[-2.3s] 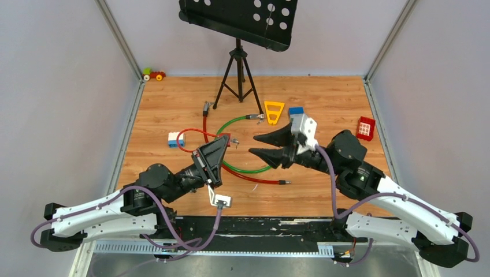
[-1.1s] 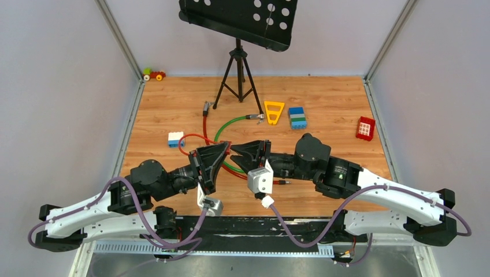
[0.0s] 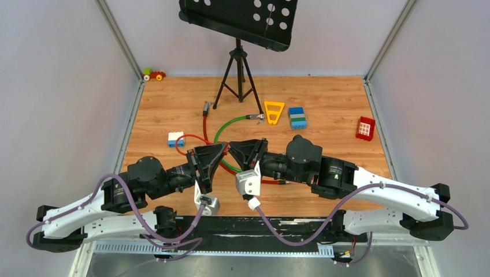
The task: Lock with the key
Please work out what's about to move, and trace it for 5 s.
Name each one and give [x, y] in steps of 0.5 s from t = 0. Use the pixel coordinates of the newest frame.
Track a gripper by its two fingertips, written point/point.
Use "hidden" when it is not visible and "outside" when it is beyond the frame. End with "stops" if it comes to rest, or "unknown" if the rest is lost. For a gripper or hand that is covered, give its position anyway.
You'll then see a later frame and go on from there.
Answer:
red cable padlock: [204, 145] [204, 147] [204, 147] [204, 148] [199, 149] [198, 151] [204, 155] stops
small silver keys: [234, 150] [234, 150] [234, 149] [234, 148] [228, 150] [226, 154] [233, 161] stops
robot's left gripper: [228, 148]/[228, 150] [229, 149]/[229, 151] [227, 147]/[227, 150] [227, 148]/[227, 150] [220, 150]/[220, 152] [222, 152]/[222, 154] [229, 157]/[230, 160] [230, 159]/[231, 161] [230, 158]/[230, 161] [229, 157]/[230, 160] [226, 154]/[227, 157]
robot's right gripper: [229, 148]/[229, 144] [231, 149]/[230, 145] [231, 145]/[231, 142] [235, 144]/[236, 140] [278, 113]/[278, 112] [253, 154]/[255, 140] [234, 168]/[233, 158] [230, 167]/[229, 160] [231, 163]/[231, 159] [231, 159]/[231, 158] [229, 154]/[229, 153]

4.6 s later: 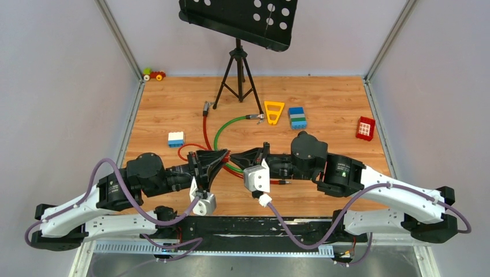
robot's left gripper: [229, 156]/[229, 159] [226, 155]/[227, 157] [232, 156]/[232, 158] [234, 157]/[235, 160] [236, 158]/[236, 160] [232, 164]/[232, 166] stops
robot's right gripper: [231, 157]/[231, 156] [229, 154]/[229, 153] [237, 155]/[237, 154] [240, 156]/[240, 155] [242, 157]/[242, 156] [263, 141]/[263, 141] [267, 137]/[268, 132] [236, 183]/[234, 173] [230, 175]/[229, 167] [231, 170]/[231, 164] [232, 167]/[231, 163]

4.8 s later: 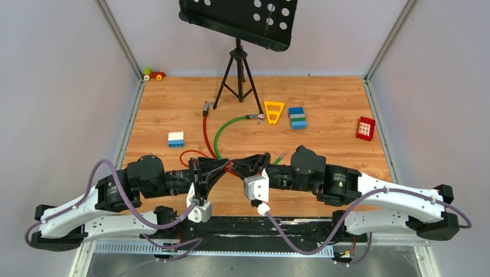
small silver keys: [234, 165] [235, 164] [236, 163] [238, 162] [239, 159] [238, 155] [237, 157] stops
robot's left gripper: [230, 165]/[230, 168] [230, 165]/[230, 168] [230, 162]/[230, 165] [233, 164]/[233, 166] [235, 160]/[235, 163] stops
robot's right gripper: [232, 169]/[231, 163] [232, 165]/[232, 164] [235, 160]/[235, 159] [237, 166]/[237, 165] [237, 157]/[237, 156] [237, 151]/[237, 150] [236, 156]/[236, 155] [240, 162]/[239, 160] [240, 160]/[240, 159] stops

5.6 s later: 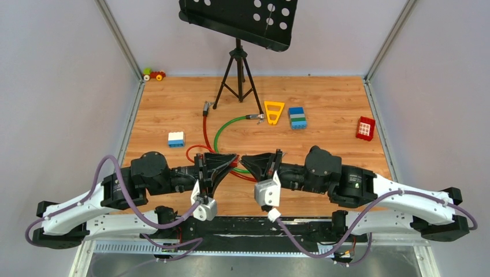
red cable padlock: [214, 156] [213, 156] [212, 156] [209, 158] [206, 159] [205, 160] [205, 159] [204, 158] [203, 157] [200, 160] [198, 164]
small silver keys: [243, 160] [243, 160] [244, 160] [241, 161] [236, 163] [235, 163] [234, 162] [233, 159] [233, 155] [229, 158] [227, 165]
robot's left gripper: [236, 160]/[236, 162] [236, 161]/[236, 163] [239, 159]/[239, 162] [226, 161]/[226, 164] [229, 162]/[229, 164] [229, 162]/[229, 164] [229, 161]/[229, 164] [229, 161]/[229, 164] [227, 159]/[227, 162] [215, 164]/[215, 167] [222, 164]/[222, 166]
robot's right gripper: [242, 159]/[242, 158] [245, 161]/[245, 159] [255, 157]/[255, 156] [275, 146]/[275, 145] [241, 169]/[240, 155] [229, 172]/[228, 160] [230, 163]/[229, 154] [231, 160]/[231, 152] [230, 155]/[230, 151] [287, 127]/[288, 126] [255, 153]/[257, 139]

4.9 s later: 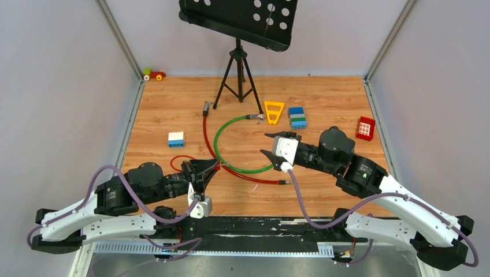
red cable padlock: [197, 165] [204, 163] [204, 163] [203, 163] [197, 163] [189, 163] [189, 163] [199, 159] [209, 151] stops
small silver keys: [225, 165] [232, 165] hidden hidden hidden [218, 161] [218, 160] [229, 162] [238, 157] [237, 156] hidden
robot's left gripper: [220, 164]/[220, 167] [226, 164]/[226, 166] [227, 164]/[227, 166] [226, 164]/[226, 167] [224, 162]/[224, 165] [214, 161]/[214, 163] [212, 163]/[212, 165] [221, 164]/[221, 166] [231, 156]/[230, 158] stops
robot's right gripper: [260, 150]/[264, 136] [236, 167]/[234, 155] [230, 175]/[227, 162] [228, 167]/[227, 158] [227, 161]/[227, 157] [268, 127]/[268, 126] [263, 137]/[266, 132] [247, 167]/[243, 149] [236, 169]/[232, 153] [239, 162]/[237, 148] [235, 162]/[234, 149]

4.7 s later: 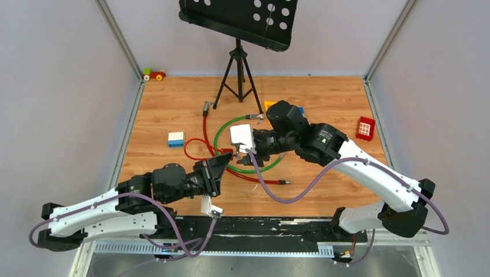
red cable padlock: [210, 150] [209, 149] [208, 154] [199, 159] [194, 152] [192, 148] [195, 144] [206, 146] [194, 147] [208, 154] [231, 154]
small silver keys: [237, 156] hidden hidden hidden [218, 153] [216, 152] [223, 147] [239, 153] [267, 172] [276, 178] [276, 178]
robot's left gripper: [231, 155]/[230, 155] [232, 155]/[231, 155] [228, 159]/[226, 160] [216, 163]/[214, 163] [212, 160]/[210, 160] [208, 153]/[207, 153] [211, 149]/[209, 149] [228, 151]/[227, 152] [213, 146]/[213, 147] [231, 150]/[231, 152] [243, 138]/[245, 139]
robot's right gripper: [237, 162]/[236, 147] [233, 158]/[233, 153] [233, 158]/[233, 155] [223, 162]/[223, 159] [219, 159]/[219, 156] [216, 153]/[217, 150] [220, 147]/[220, 144] [240, 150]/[239, 147] [278, 137]/[278, 136] [273, 139]/[275, 136] [285, 138]/[302, 135]

